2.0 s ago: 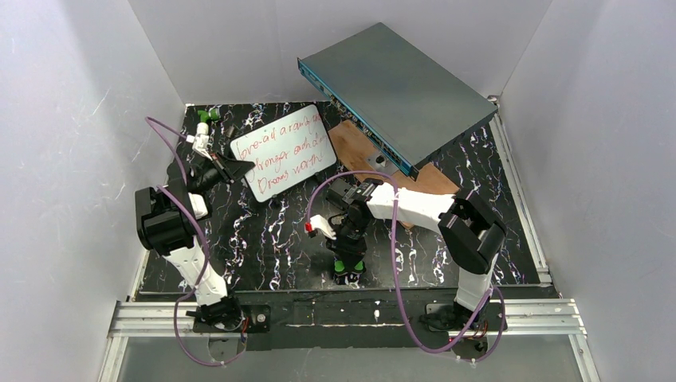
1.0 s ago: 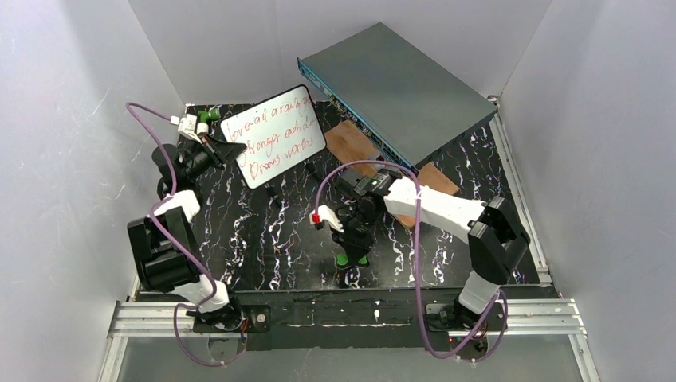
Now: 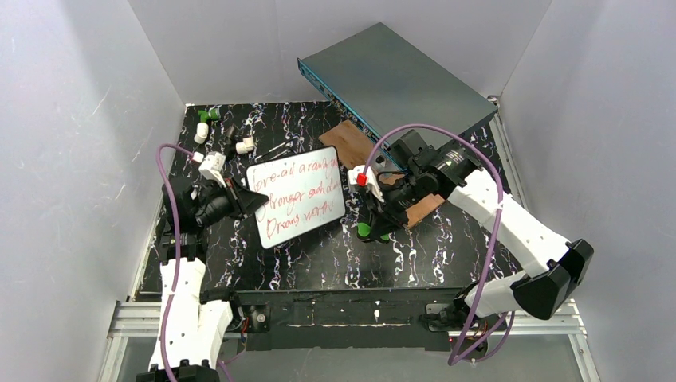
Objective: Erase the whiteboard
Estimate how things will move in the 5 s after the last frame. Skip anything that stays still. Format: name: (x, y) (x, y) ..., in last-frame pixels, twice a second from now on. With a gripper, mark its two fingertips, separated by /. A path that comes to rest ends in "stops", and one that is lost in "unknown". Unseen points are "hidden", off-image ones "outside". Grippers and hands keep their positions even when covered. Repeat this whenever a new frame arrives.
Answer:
whiteboard with red writing: (296, 197) (311, 224) (320, 230) stops
green and black eraser: (373, 233) (347, 223) (310, 208) (292, 209) (299, 214) (299, 206) (306, 208) (296, 203) (299, 200) (307, 213) (309, 216)
robot's left gripper: (267, 195)/(267, 195) (281, 219)/(282, 219) (289, 225)/(290, 225) stops
robot's right gripper: (369, 235)/(369, 232) (349, 221)/(349, 217) (302, 206)/(303, 202) (287, 209)/(288, 206) (298, 213)/(299, 209) (292, 200)/(293, 196) (299, 206)/(300, 202) (295, 200)/(296, 196) (293, 197)/(294, 193) (308, 216)/(308, 213) (303, 204)/(303, 201)

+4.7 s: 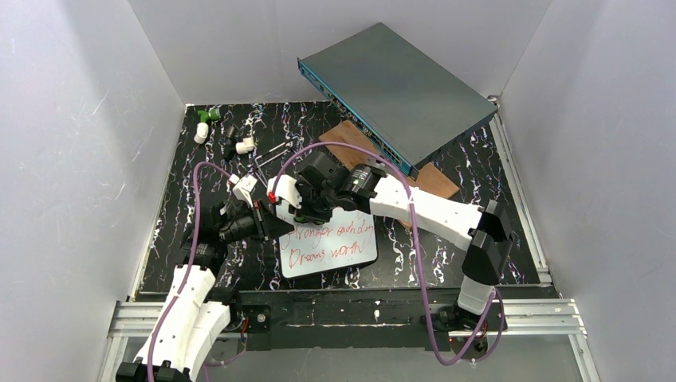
green and black eraser: (309, 218) (309, 215) (309, 211) (310, 212) (312, 213) (313, 213) (314, 215) (317, 218) (315, 206) (320, 213) (320, 207)
robot's right gripper: (308, 216)/(309, 212) (303, 205)/(304, 201) (307, 209)/(307, 206) (309, 219)/(309, 215) (311, 209)/(311, 206) (310, 219)/(310, 216) (313, 214)/(313, 210) (314, 219)/(314, 215) (315, 203)/(316, 200) (318, 211)/(319, 207) (320, 202)/(321, 199)

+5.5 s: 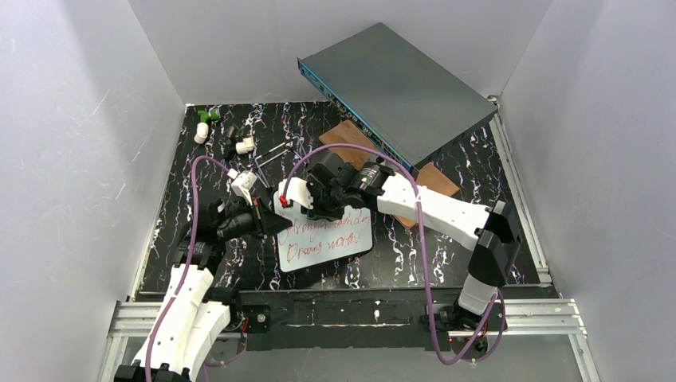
green and black eraser: (323, 215) (325, 205) (326, 200) (325, 198) (325, 202) (329, 214) (332, 207) (332, 212) (336, 209) (342, 208) (340, 201)
robot's right gripper: (321, 214)/(321, 211) (325, 202)/(326, 199) (327, 198)/(328, 194) (316, 198)/(317, 195) (329, 198)/(330, 195) (324, 213)/(324, 210) (332, 207)/(333, 204) (324, 214)/(324, 210) (341, 203)/(342, 200) (325, 199)/(326, 196) (336, 207)/(337, 203)

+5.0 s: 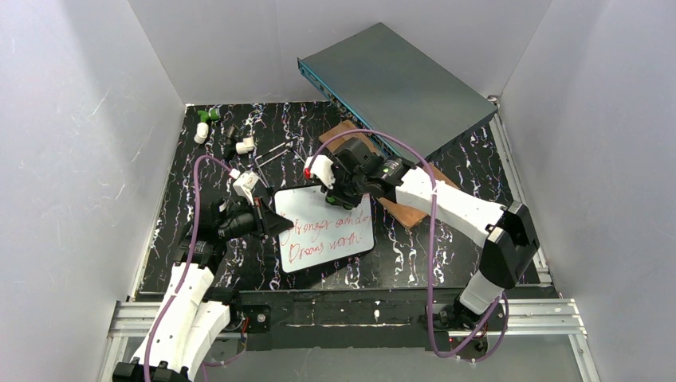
whiteboard with red writing: (324, 226) (325, 226) (325, 226) (325, 226) (331, 228) (336, 230) (341, 233) stops
green and black eraser: (340, 201) (320, 204) (332, 201) (345, 201) (357, 204) (369, 207) (376, 211) (371, 219) (382, 220) (375, 222) (377, 216)
robot's left gripper: (292, 223)/(293, 223) (293, 224)/(294, 224) (293, 224)/(293, 224) (293, 224)/(294, 224) (297, 223)/(297, 223) (302, 225)/(303, 225) (305, 227)/(305, 228) stops
robot's right gripper: (338, 200)/(339, 197) (317, 202)/(317, 198) (338, 211)/(339, 207) (343, 199)/(344, 196) (343, 207)/(344, 204) (361, 209)/(362, 205) (366, 210)/(367, 206) (372, 221)/(372, 218) (372, 210)/(373, 206) (376, 226)/(377, 222) (374, 210)/(375, 207)

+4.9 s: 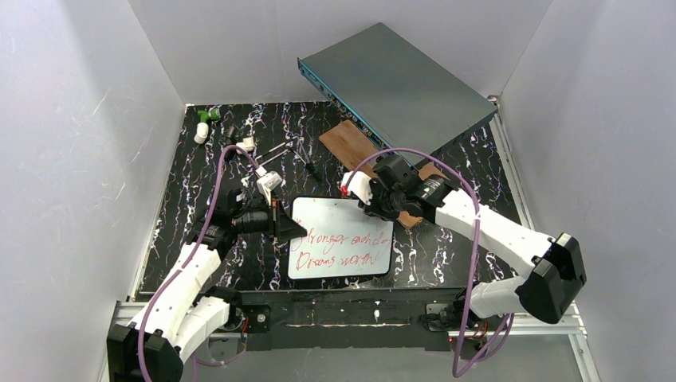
green and black eraser: (379, 213) (372, 226) (378, 212) (384, 221) (384, 213) (384, 218) (378, 216) (387, 218) (386, 212) stops
robot's right gripper: (377, 211)/(378, 208) (371, 226)/(371, 223) (377, 210)/(378, 206) (377, 222)/(378, 218) (382, 209)/(384, 206) (378, 221)/(379, 217) (381, 208)/(382, 205) (378, 221)/(378, 218) (380, 209)/(382, 205) (381, 219)/(382, 216) (387, 207)/(388, 204)

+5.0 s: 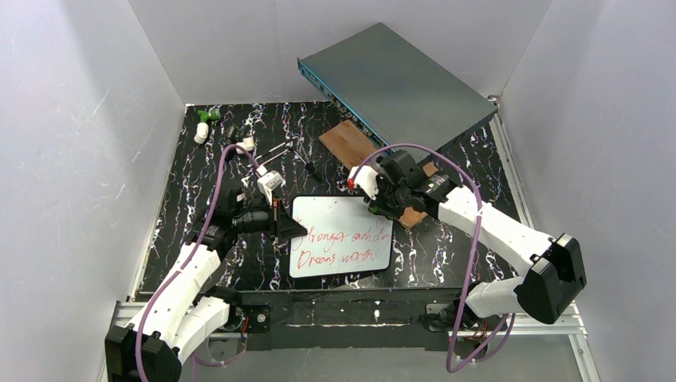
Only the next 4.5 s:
green and black eraser: (382, 211) (392, 217) (390, 212) (392, 218) (389, 216) (390, 214) (392, 212) (391, 220) (394, 223) (390, 228)
robot's right gripper: (382, 209)/(383, 206) (387, 216)/(388, 212) (390, 210)/(391, 207) (388, 217)/(389, 213) (389, 213)/(390, 210) (386, 223)/(387, 220) (395, 207)/(396, 204) (386, 224)/(387, 221) (401, 212)/(402, 208) (385, 223)/(386, 220)

